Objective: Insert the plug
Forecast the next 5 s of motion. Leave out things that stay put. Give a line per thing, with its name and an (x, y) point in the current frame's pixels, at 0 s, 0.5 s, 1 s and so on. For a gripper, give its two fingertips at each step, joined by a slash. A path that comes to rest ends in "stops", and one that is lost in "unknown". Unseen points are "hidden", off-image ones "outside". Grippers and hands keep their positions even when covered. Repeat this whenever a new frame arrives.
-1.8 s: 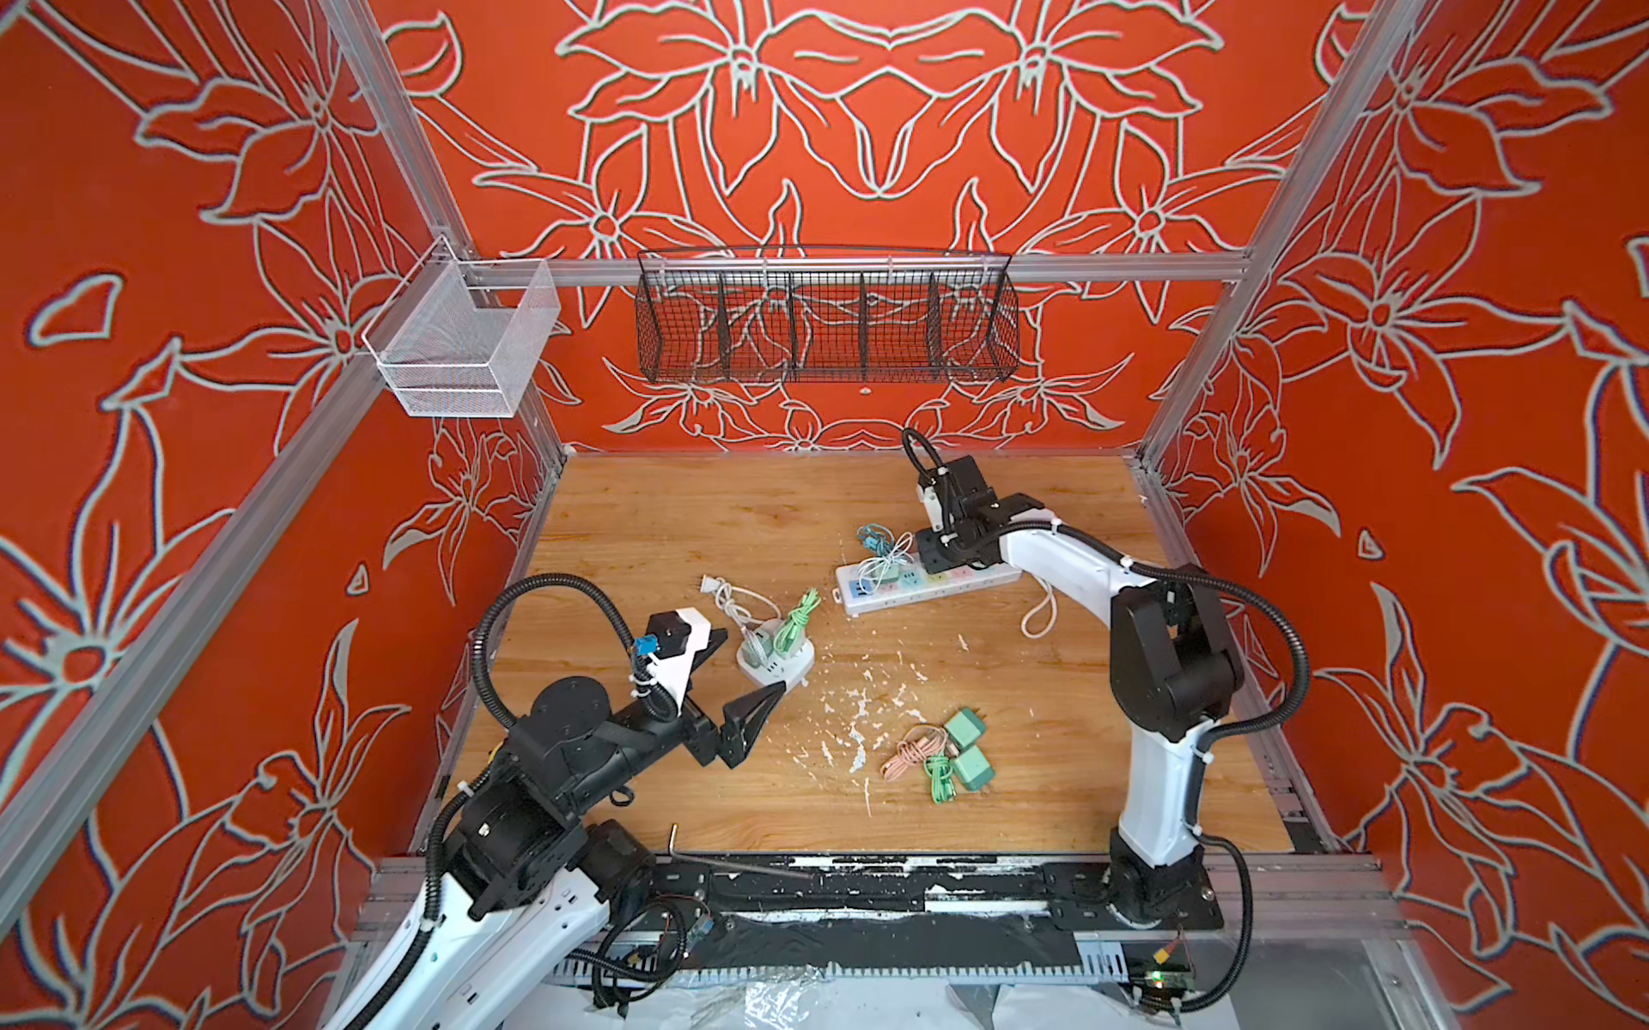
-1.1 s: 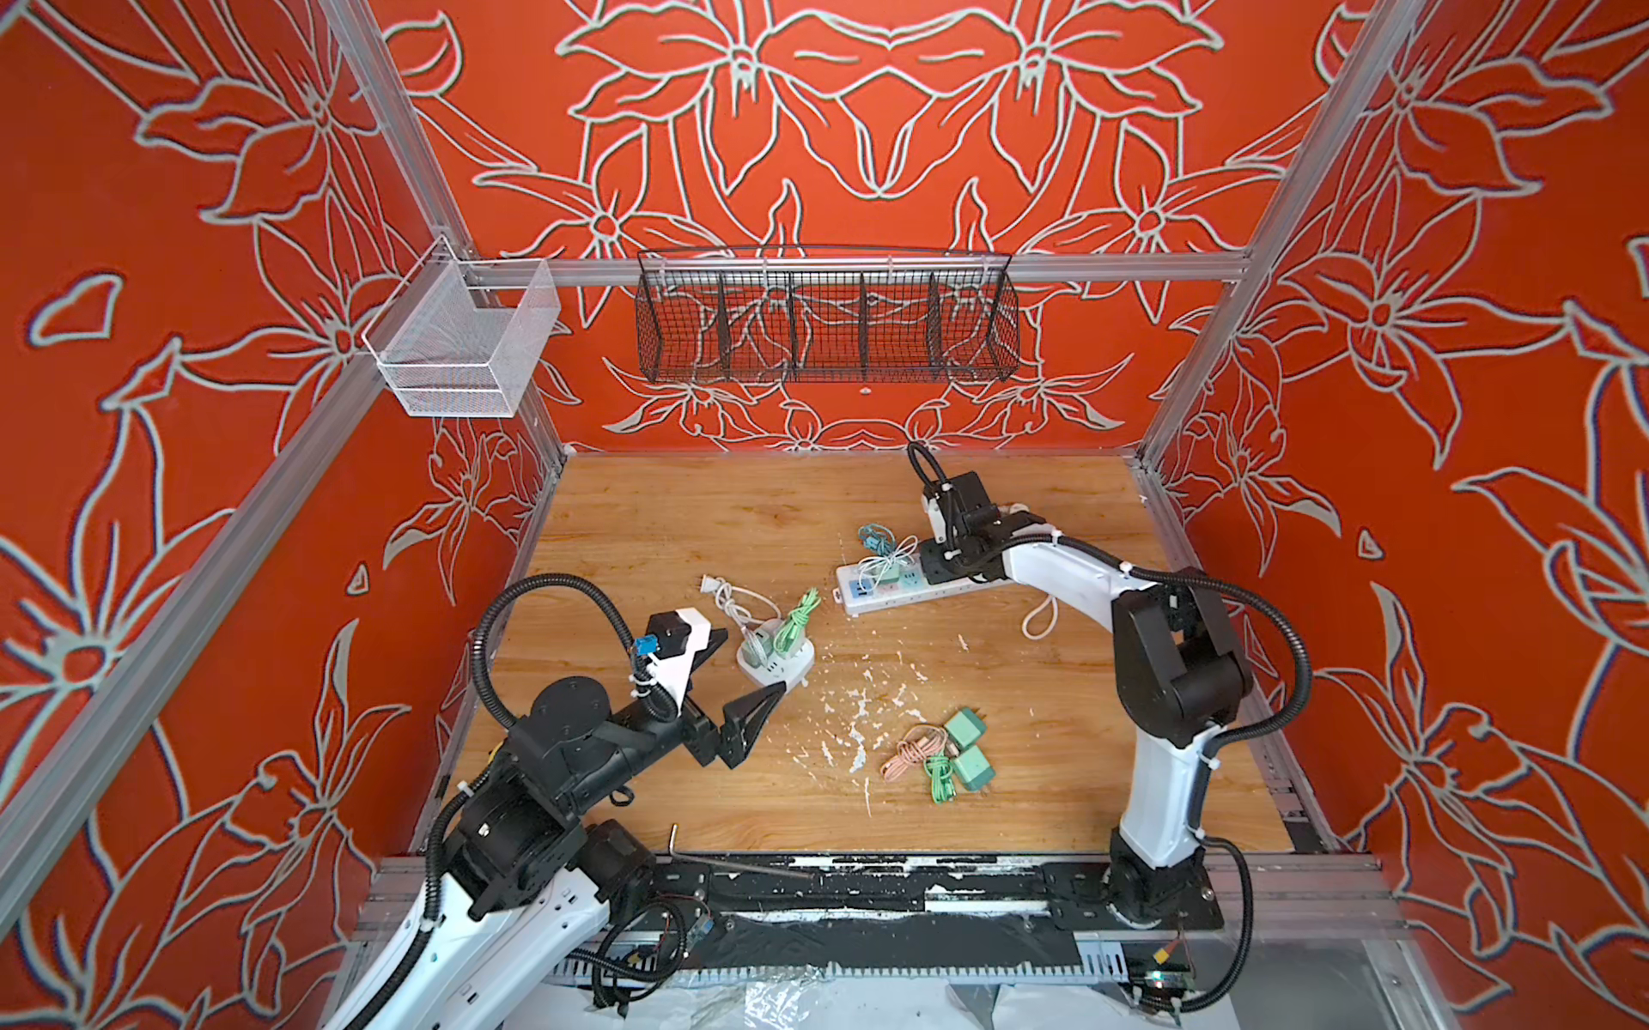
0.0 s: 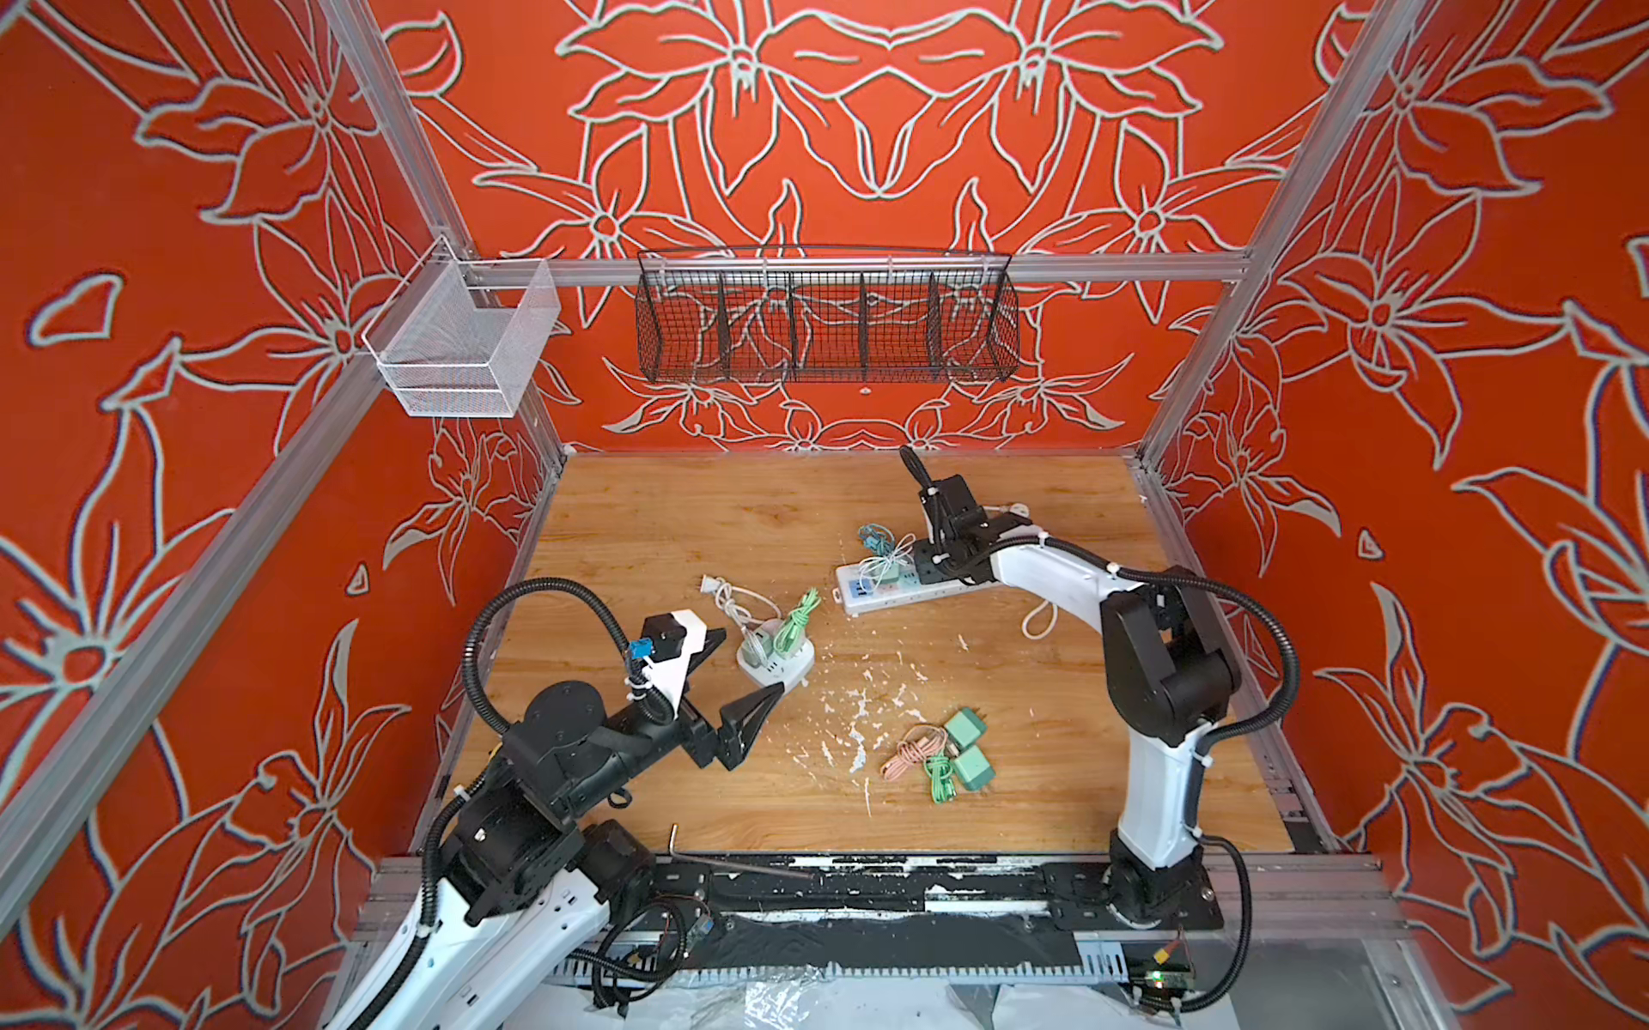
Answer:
white power strip: (930, 577) (886, 595) stops
green plug with pink cable: (971, 767) (971, 767) (971, 767) (971, 767) (971, 767) (971, 767) (971, 767) (971, 767) (966, 767) (935, 703) (894, 659)
green plug with white cable: (928, 566) (889, 582) stops
green plug with teal cable: (886, 569) (845, 587) stops
robot's left gripper: (728, 633)/(782, 685) (729, 635)/(783, 687) (730, 634)/(784, 687) (734, 632)/(787, 685) (740, 632)/(792, 684) (747, 635)/(797, 689) (752, 637)/(801, 691) (753, 636)/(801, 690) (753, 636)/(802, 691) (787, 661)/(818, 730) (823, 687)/(835, 754)
robot's right gripper: (921, 575)/(946, 570) (881, 590)/(906, 584) (881, 589)/(905, 583) (877, 635)/(917, 622) (912, 656)/(961, 641) (940, 729)/(987, 711) (948, 770)/(989, 750) (955, 777)/(986, 762) (959, 786)/(985, 771) (927, 715)/(953, 699) (882, 677)/(905, 655)

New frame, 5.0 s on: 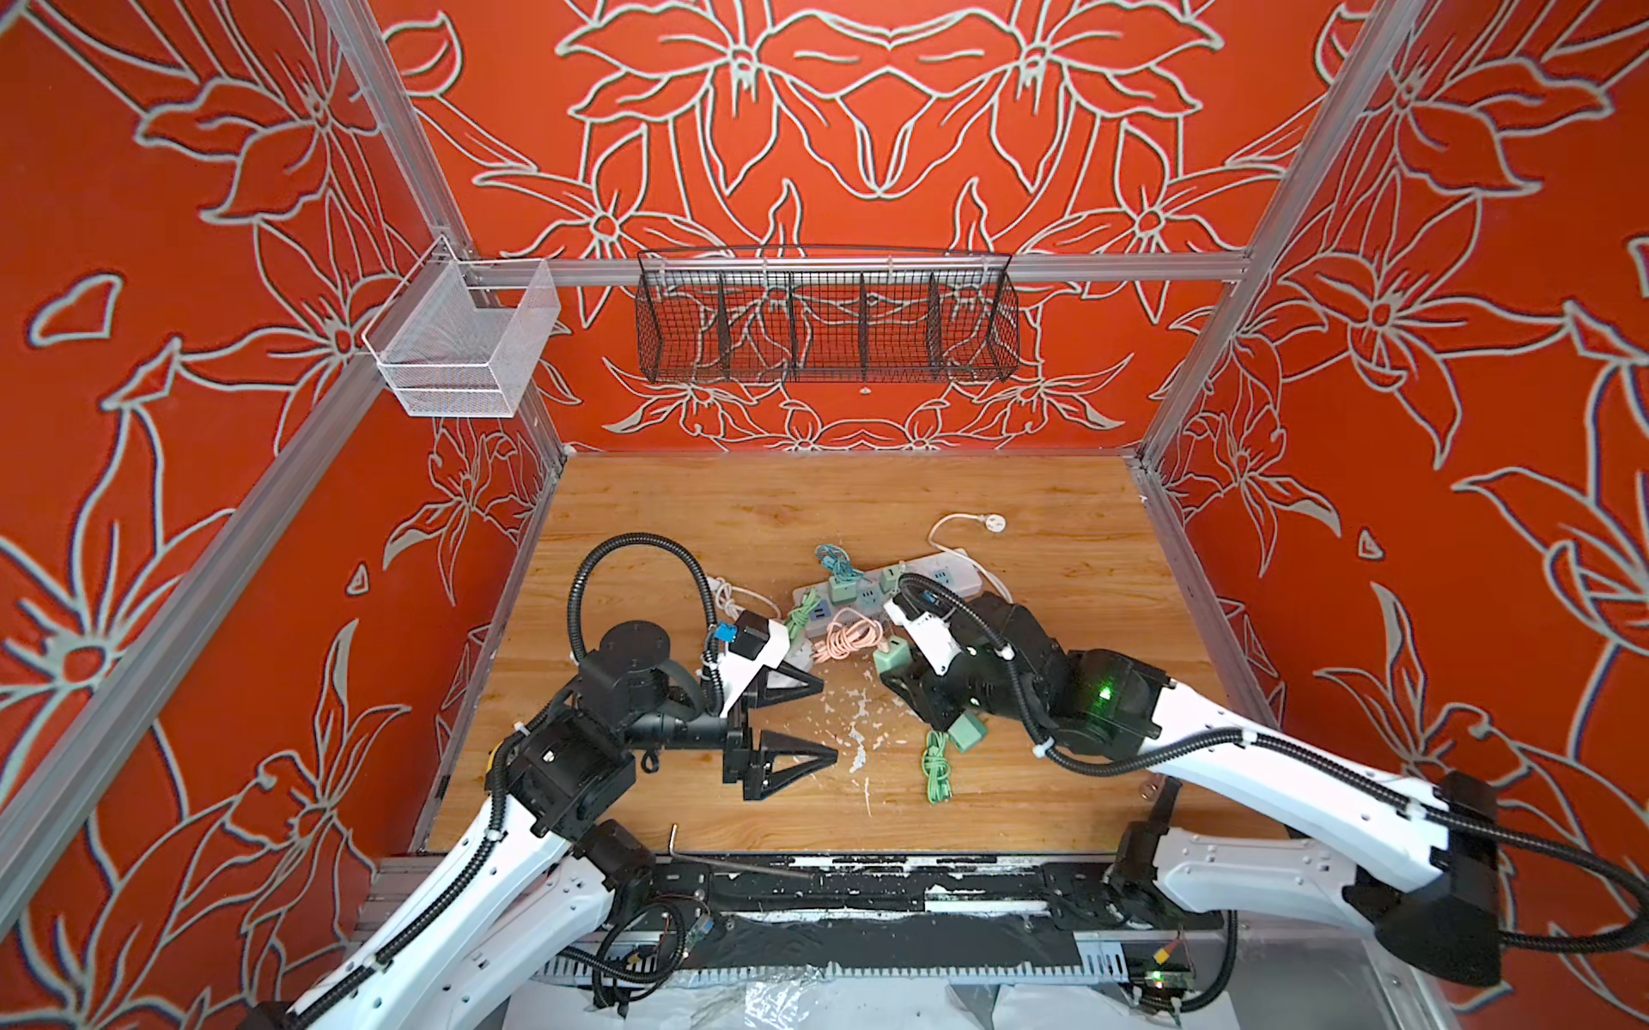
green plug with pink cable: (894, 659) (863, 667) (856, 672) (848, 670) (844, 665) (841, 663) (837, 660) (837, 656) (843, 655) (859, 675) (872, 691)
robot's left gripper: (823, 687)/(835, 754) (828, 684)/(841, 739) (819, 660)/(839, 701) (820, 648)/(836, 674) (827, 645)/(838, 661) (830, 643)/(835, 650) (830, 641)/(834, 648) (828, 646)/(833, 653) (825, 650)/(827, 652) (815, 654)/(817, 656) (748, 648)/(796, 694)
robot's right gripper: (882, 677)/(905, 655) (853, 690)/(872, 661) (841, 699)/(861, 666) (832, 689)/(856, 659) (833, 680)/(859, 651) (833, 677)/(860, 649) (828, 679)/(858, 647) (816, 672)/(853, 633) (829, 662)/(867, 625) (852, 672)/(888, 640) (860, 704)/(895, 678)

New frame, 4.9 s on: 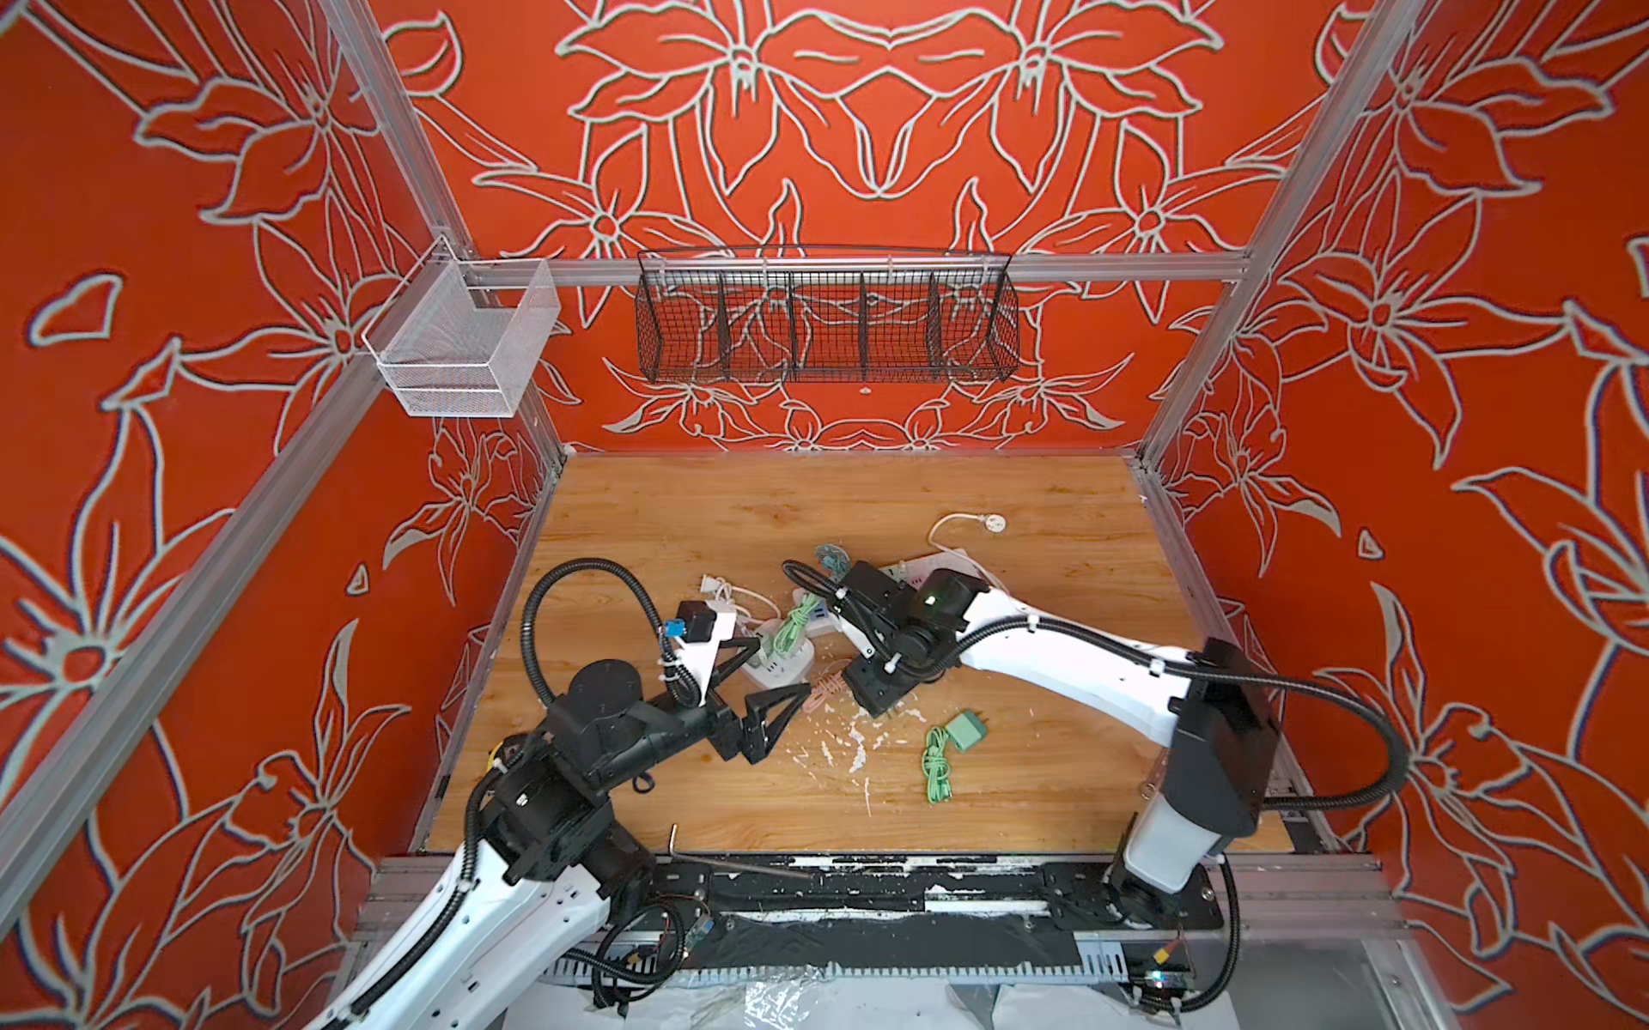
green plug with pink cable: (871, 690) (878, 694) (881, 695) (884, 695) (897, 690) (865, 644) (853, 631) (830, 636) (824, 636) (823, 643) (822, 650)
robot's left gripper: (761, 643)/(808, 688) (711, 677)/(759, 735) (700, 683)/(750, 742) (697, 683)/(746, 743) (703, 681)/(751, 743) (758, 650)/(802, 704) (795, 633)/(835, 680) (805, 624)/(843, 664) (818, 634)/(833, 651) (815, 638)/(829, 656) (817, 647)/(830, 666)
robot's right gripper: (860, 699)/(895, 672) (854, 699)/(889, 676) (857, 695)/(888, 674) (866, 699)/(893, 680) (877, 690)/(900, 674) (854, 631)/(877, 620) (847, 621)/(866, 616) (824, 630)/(842, 624) (820, 636)/(839, 628) stops

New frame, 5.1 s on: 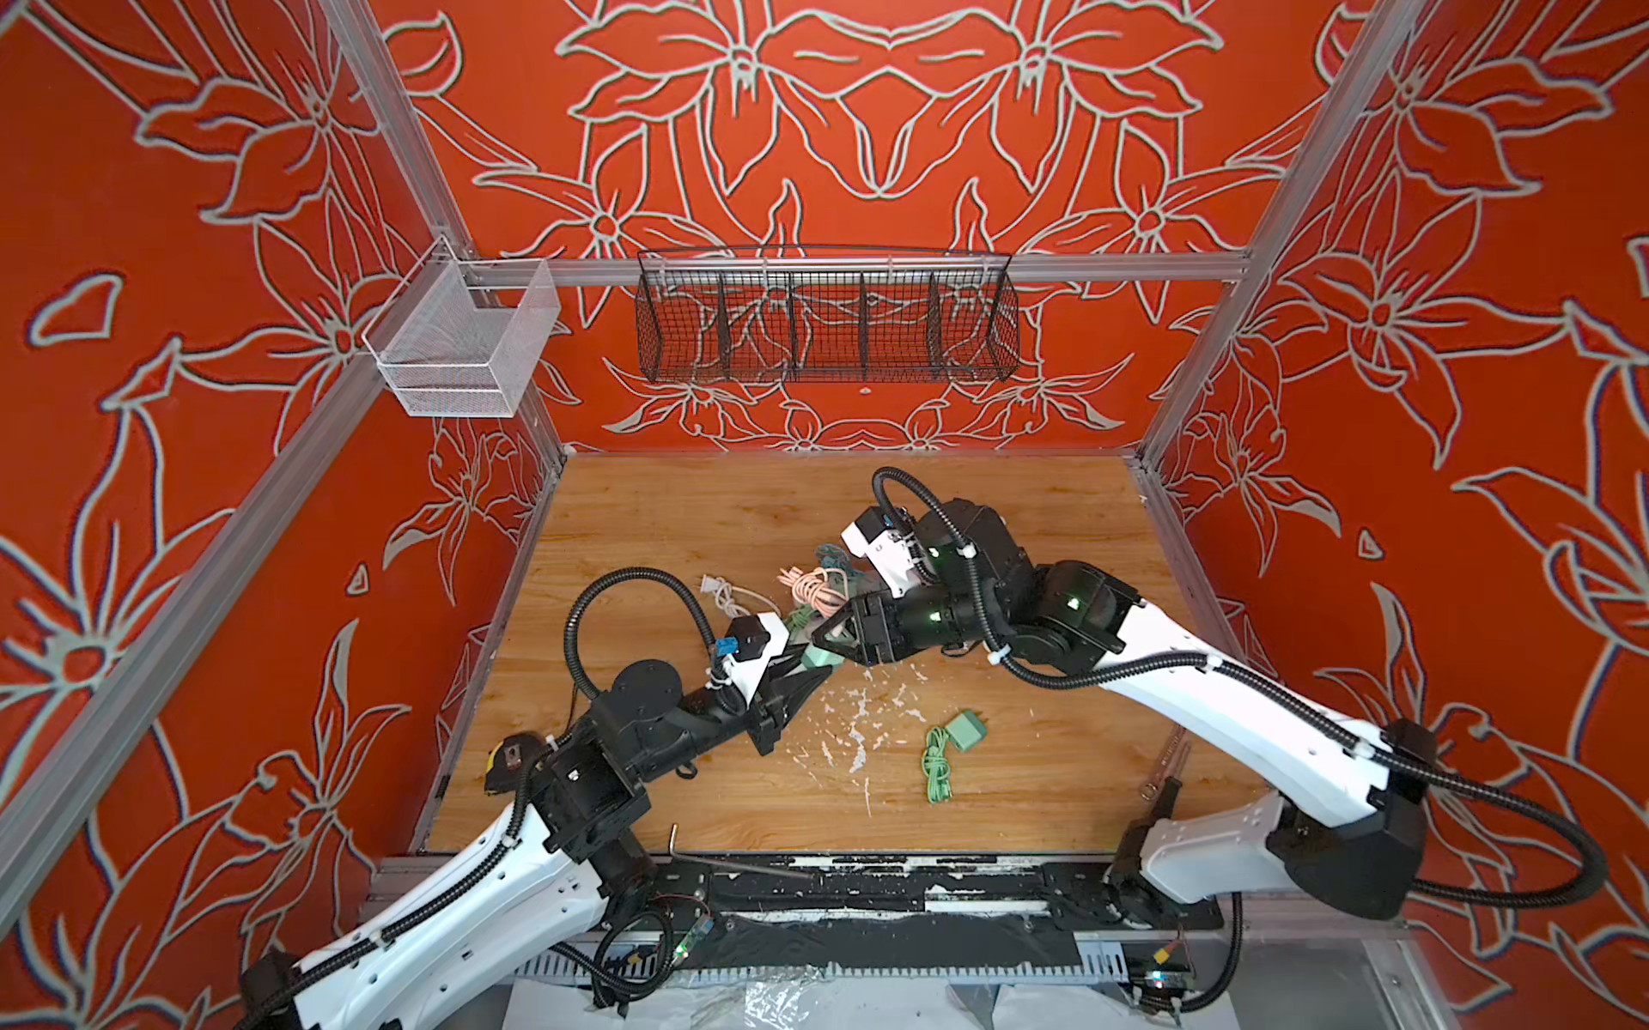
green plug with pink cable: (822, 651) (822, 654) (871, 595) (910, 541) (912, 558) (914, 559) (917, 562) (919, 565) (914, 579) (904, 600) (893, 621)
robot's left gripper: (816, 649)/(829, 668) (812, 652)/(827, 671) (791, 628)/(839, 691) (755, 653)/(803, 721) (754, 656)/(802, 723) (754, 656)/(803, 723) (756, 656)/(805, 722) (759, 654)/(808, 720) (765, 650)/(814, 715) (812, 633)/(858, 692) (845, 609)/(893, 662)
robot's right gripper: (813, 640)/(840, 632) (815, 644)/(837, 639) (860, 587)/(885, 579) (904, 536)/(930, 526) (907, 554)/(932, 545) (905, 552)/(930, 545) (909, 561)/(933, 554) (906, 558)/(929, 553) (910, 559)/(933, 554) (932, 542)/(956, 537) (891, 599)/(912, 591)

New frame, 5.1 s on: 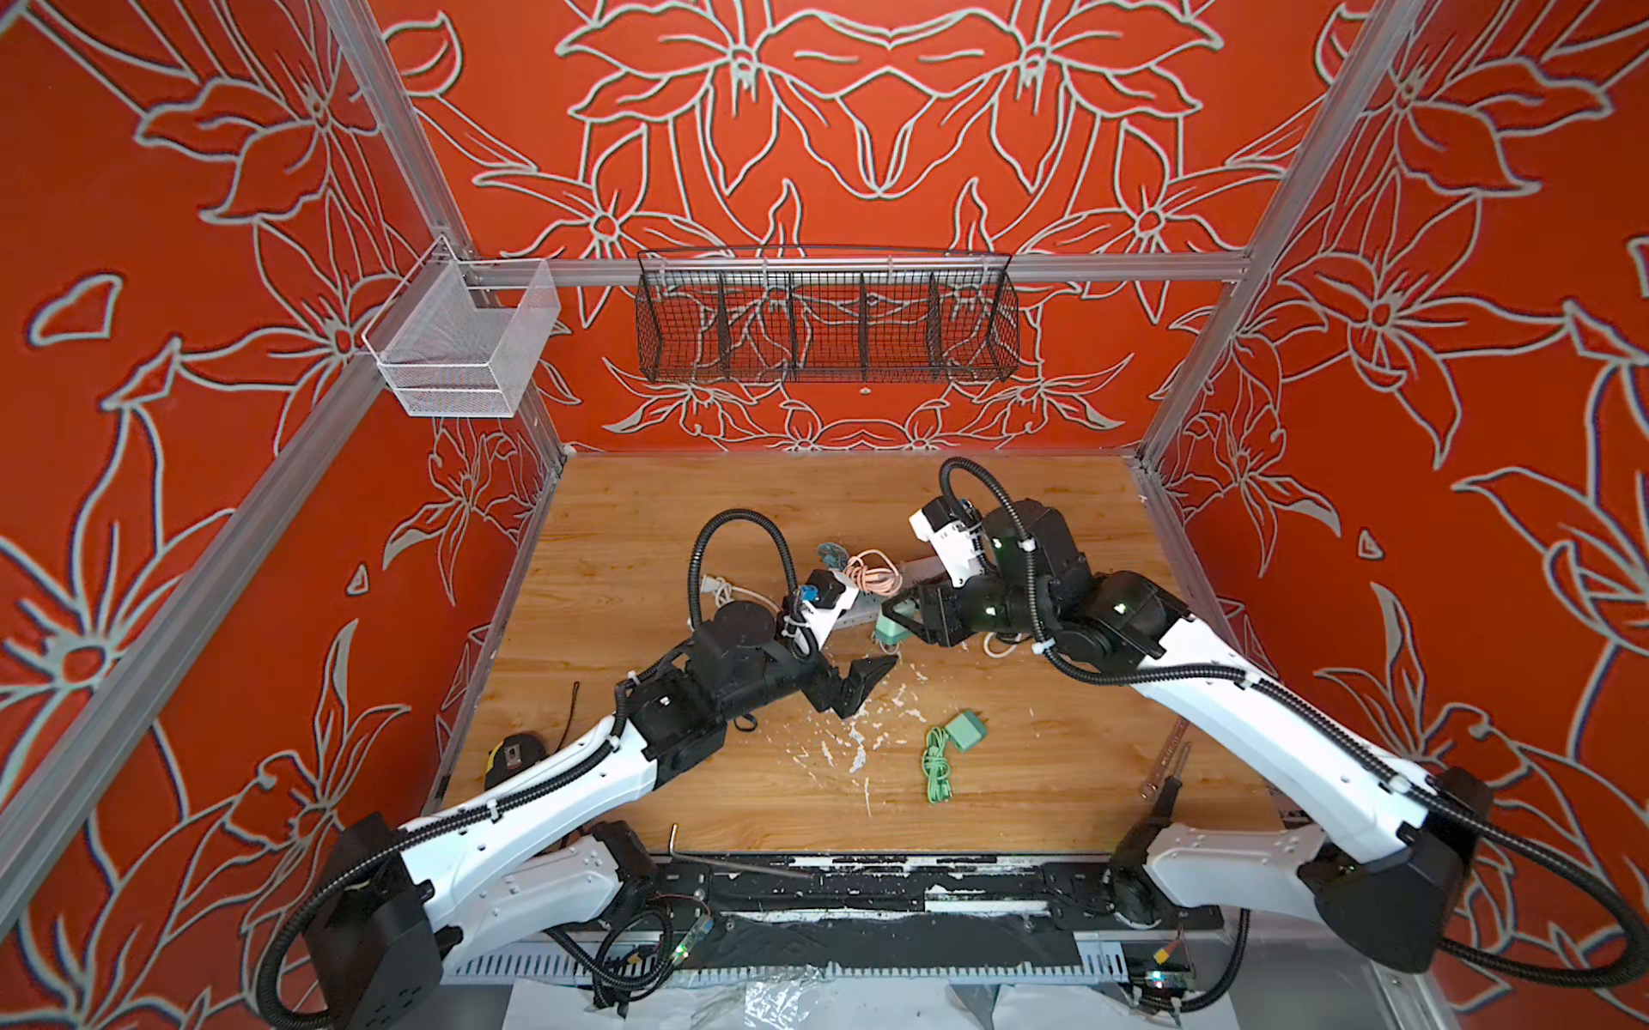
green plug with pink cable: (891, 626) (883, 630) (874, 629) (849, 642) (856, 682) (856, 688) (862, 670) (869, 652) (886, 619) (905, 581) (924, 543)
robot's left gripper: (848, 609)/(894, 659) (867, 621)/(887, 646) (874, 630)/(881, 639) (841, 644)/(850, 662) (851, 684)/(855, 706) (853, 690)/(856, 712) (855, 693)/(857, 715) (836, 650)/(856, 726) (762, 652)/(797, 735) stops
robot's right gripper: (885, 607)/(906, 598) (874, 617)/(896, 607) (873, 620)/(894, 609) (888, 646)/(901, 617) (883, 691)/(876, 653) (865, 697)/(860, 671) (861, 698)/(857, 676) (863, 675)/(862, 654) (890, 577)/(895, 563) (922, 518)/(929, 507) (919, 525)/(927, 516)

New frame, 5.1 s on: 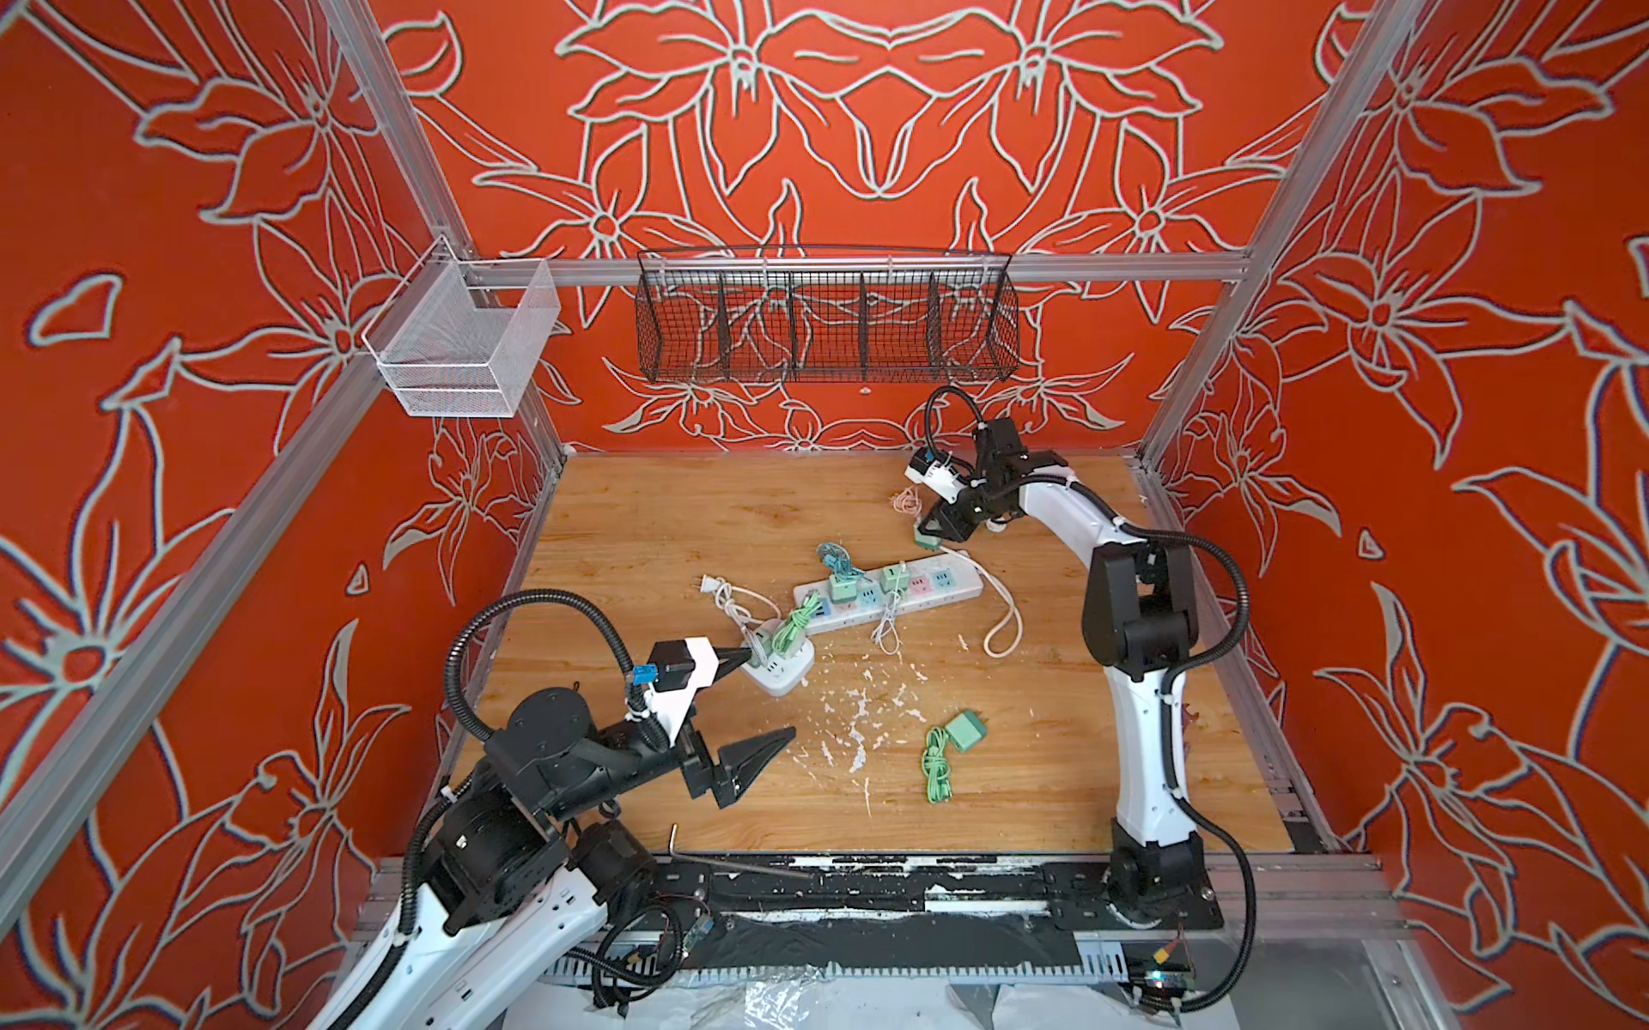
green plug with pink cable: (928, 536) (931, 549) (935, 563) (935, 573) (937, 582) (932, 585) (925, 586) (920, 594) (914, 635) (904, 667) (904, 664)
robot's left gripper: (753, 654)/(794, 729) (758, 653)/(799, 727) (759, 655)/(798, 731) (759, 656)/(798, 732) (761, 657)/(799, 734) (761, 656)/(799, 734) (805, 639)/(839, 710) (856, 612)/(887, 674) (885, 624)/(897, 689) (898, 653)/(898, 689) (898, 665)/(897, 686)
robot's right gripper: (923, 529)/(931, 520) (945, 568)/(955, 558) (945, 562)/(955, 552) (930, 572)/(937, 561) (924, 577)/(934, 566) (924, 580)/(933, 568) (925, 577)/(933, 564) (920, 589)/(924, 574) (921, 653)/(917, 632) (910, 670)/(906, 647) (908, 665)/(905, 643)

